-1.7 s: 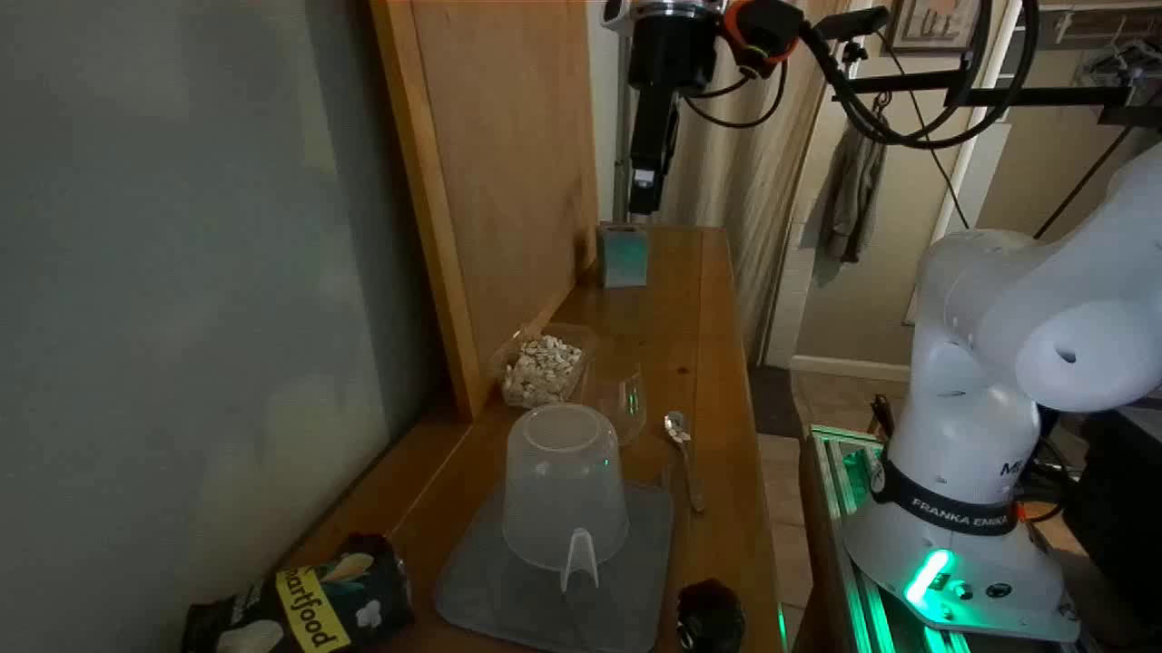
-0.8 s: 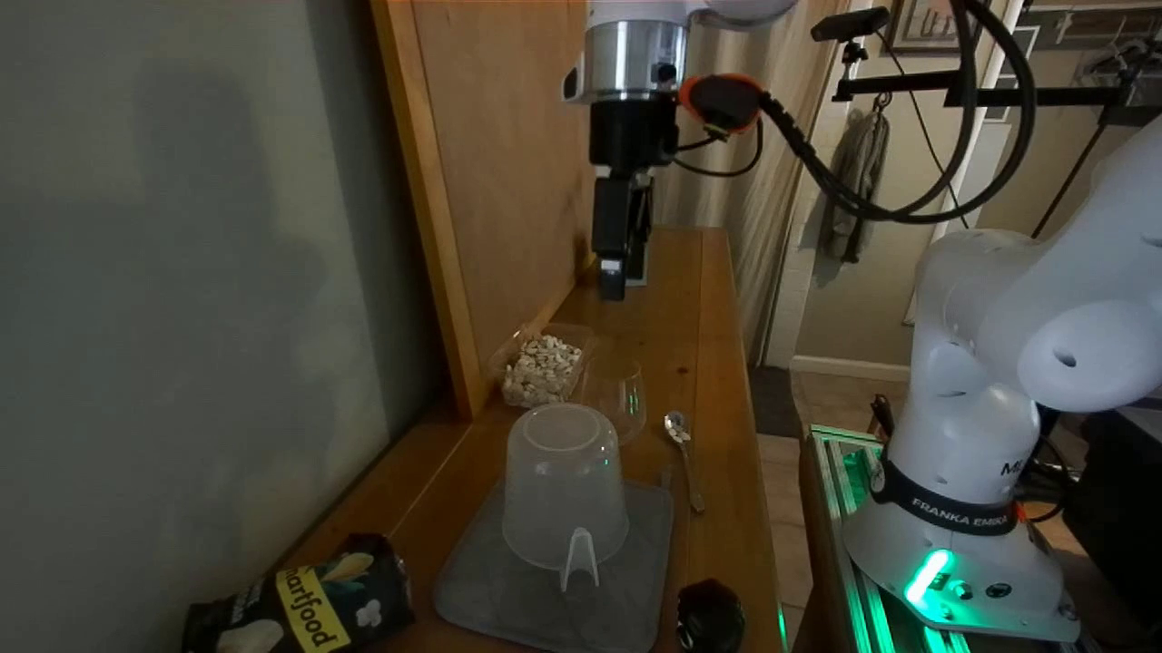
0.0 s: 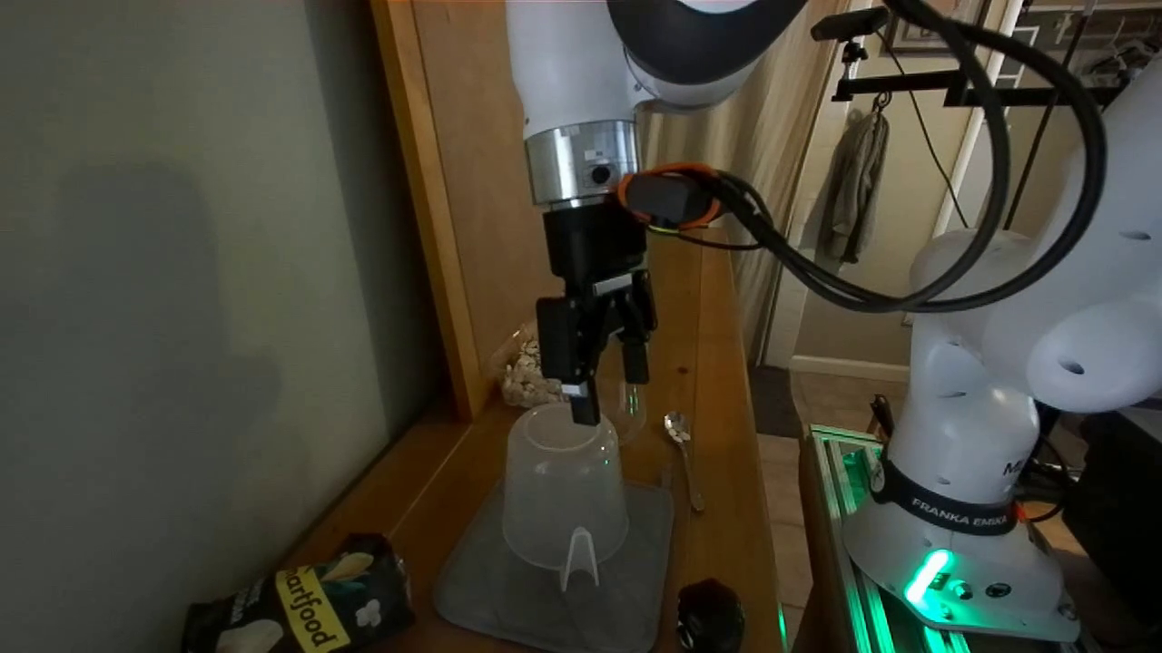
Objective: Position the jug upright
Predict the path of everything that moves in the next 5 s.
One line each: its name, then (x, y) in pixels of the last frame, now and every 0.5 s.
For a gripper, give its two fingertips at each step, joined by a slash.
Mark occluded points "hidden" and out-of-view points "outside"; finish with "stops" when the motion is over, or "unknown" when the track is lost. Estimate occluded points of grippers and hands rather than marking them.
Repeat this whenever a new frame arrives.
translucent plastic measuring jug: (565, 492) (565, 492) (565, 492) (564, 491) (561, 490) (561, 490) (561, 488) (571, 480) (618, 440) (632, 411) (622, 425)
gripper: (636, 381)/(589, 418) (638, 389)/(592, 429) (638, 453)/(600, 517) (614, 484)/(575, 557) (586, 495)/(542, 561) (594, 498)/(562, 574) (593, 510)/(583, 552) (593, 521)/(590, 534) (658, 459)/(659, 473) (669, 416)/(674, 429) (641, 456)/(647, 468)

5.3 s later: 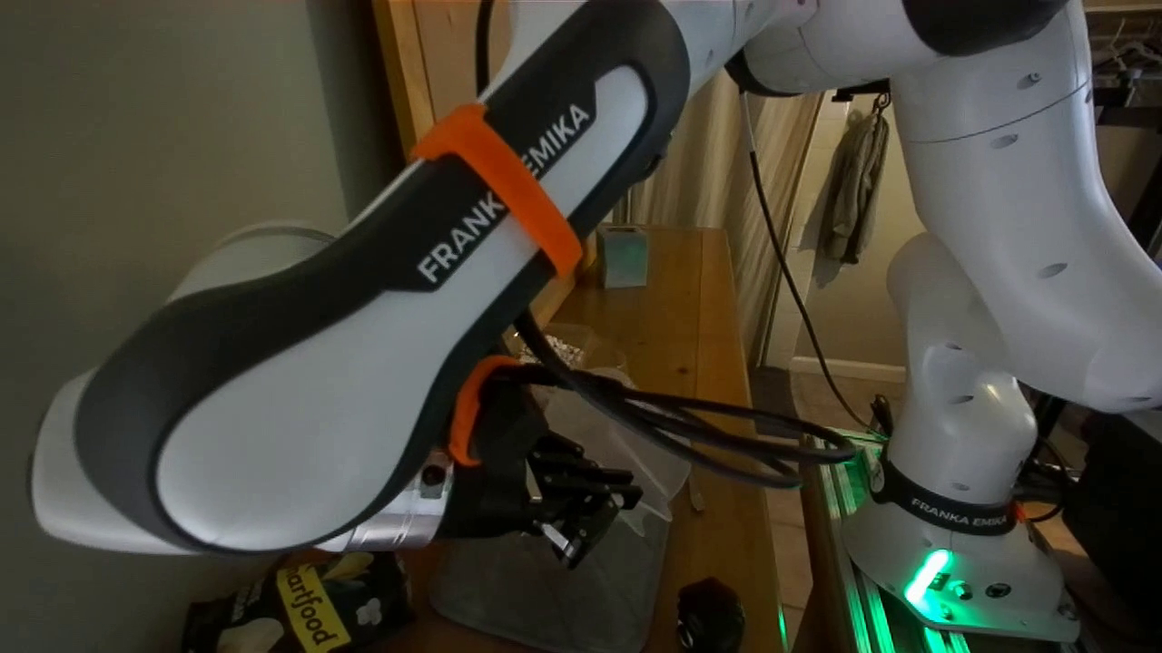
translucent plastic measuring jug: (614, 446) (569, 442) (548, 456) (541, 477) stops
gripper: (626, 481)/(633, 492) (584, 470)/(592, 480) (551, 472)/(579, 505) (483, 447)/(518, 526) (498, 390)/(502, 469) (563, 366)/(547, 429) (569, 364)/(543, 421) (604, 354)/(559, 386) (608, 373)/(549, 383) (575, 375)/(509, 359) (556, 379)/(490, 347)

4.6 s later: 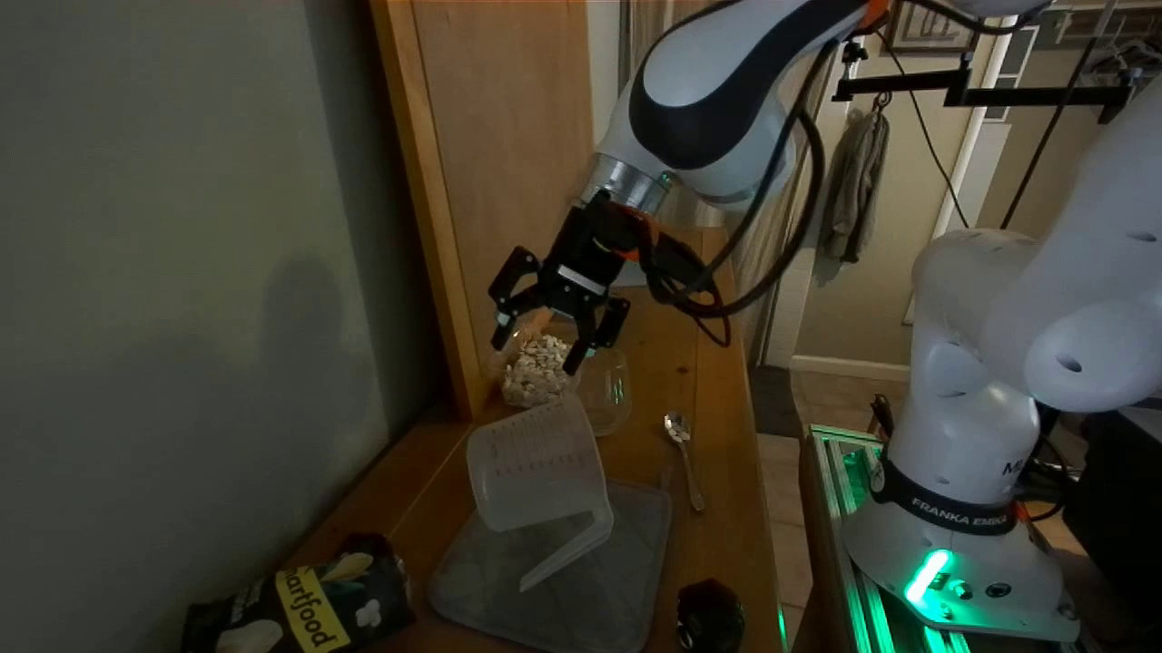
translucent plastic measuring jug: (541, 477) (548, 473) (555, 469) (541, 469) (531, 473) (532, 473) (532, 473) (530, 473) (543, 459) (561, 439) (564, 429)
gray square mat: (552, 560) (552, 560) (552, 560) (552, 560) (552, 560) (552, 560) (552, 560) (552, 560) (587, 542) (630, 521) (630, 521)
gripper: (566, 371)/(500, 349) (560, 384)/(494, 354) (588, 391)/(522, 376) (589, 372)/(526, 362) (582, 369)/(516, 352) (596, 383)/(527, 366) (594, 397)/(523, 375) (579, 408)/(523, 390) (553, 405)/(534, 400) (533, 393)/(531, 393) (523, 382)/(521, 382)

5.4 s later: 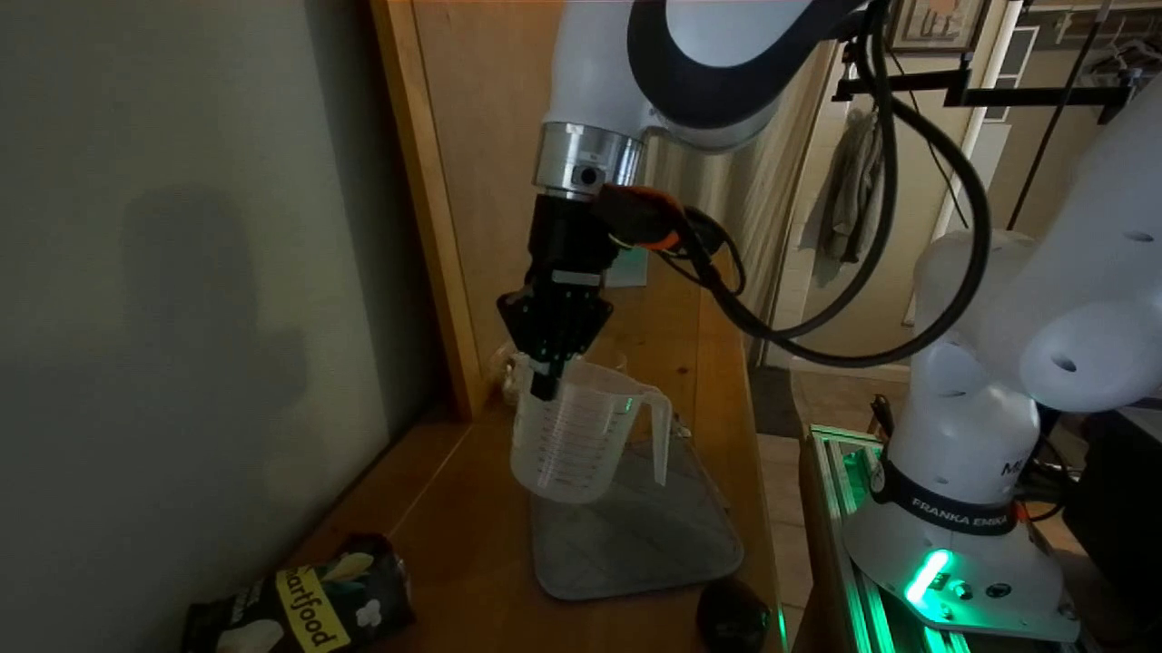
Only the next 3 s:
translucent plastic measuring jug: (579, 430) (629, 450) (622, 460) (590, 459) (577, 463) stops
gray square mat: (630, 521) (630, 521) (622, 519) (591, 517) (579, 519) stops
gripper: (546, 394)/(544, 395) (599, 421)/(597, 422) (577, 439)/(575, 440) (538, 436)/(536, 437) (529, 429)/(507, 437) (537, 378)/(479, 402) (588, 313)/(528, 351)

